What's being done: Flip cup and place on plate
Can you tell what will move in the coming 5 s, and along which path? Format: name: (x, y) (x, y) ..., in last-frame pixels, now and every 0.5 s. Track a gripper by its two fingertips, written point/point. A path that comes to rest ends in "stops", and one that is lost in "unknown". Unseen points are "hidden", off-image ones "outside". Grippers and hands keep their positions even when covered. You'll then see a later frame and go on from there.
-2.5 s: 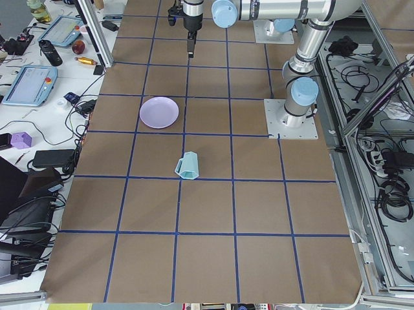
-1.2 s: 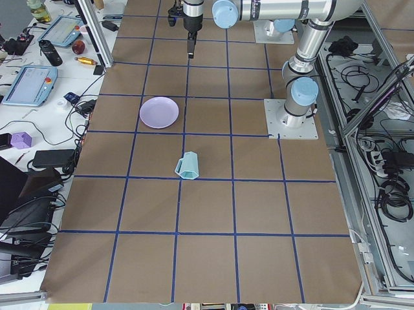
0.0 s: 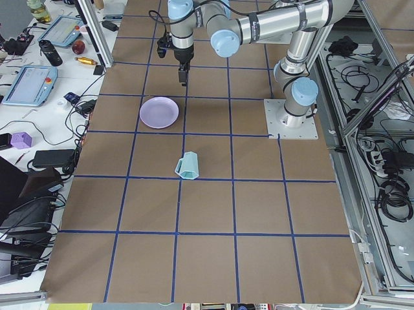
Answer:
light teal faceted cup: (188, 166) (188, 166) (188, 166) (188, 166) (188, 166) (188, 166) (188, 166) hidden hidden hidden (185, 127)
black two-finger gripper: (184, 87)/(182, 83) (183, 116)/(180, 113) (183, 145)/(180, 143) (183, 173)/(179, 172) (184, 180)/(180, 179) (185, 177)/(180, 176) (187, 175)/(181, 173) (186, 172)/(181, 171) (185, 169)/(182, 169) (183, 153)/(181, 152) (181, 131)/(179, 129)

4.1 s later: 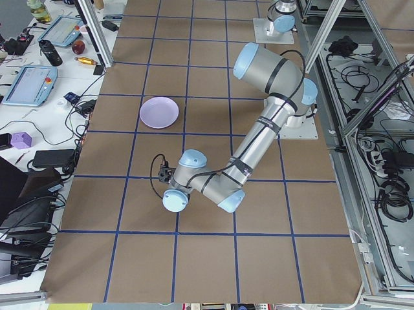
light teal faceted cup: hidden hidden (185, 122) (184, 104) (175, 98) (163, 99) (156, 101) (157, 104) (157, 108) stops
black two-finger gripper: (184, 169)/(182, 168) (182, 147)/(180, 145) (180, 125)/(179, 123) (178, 104)/(177, 101) (171, 95)/(171, 93) (162, 93)/(162, 91) (157, 94)/(157, 91) (158, 98)/(158, 95) (158, 101)/(158, 98) (166, 90)/(165, 87) (173, 80)/(172, 76)

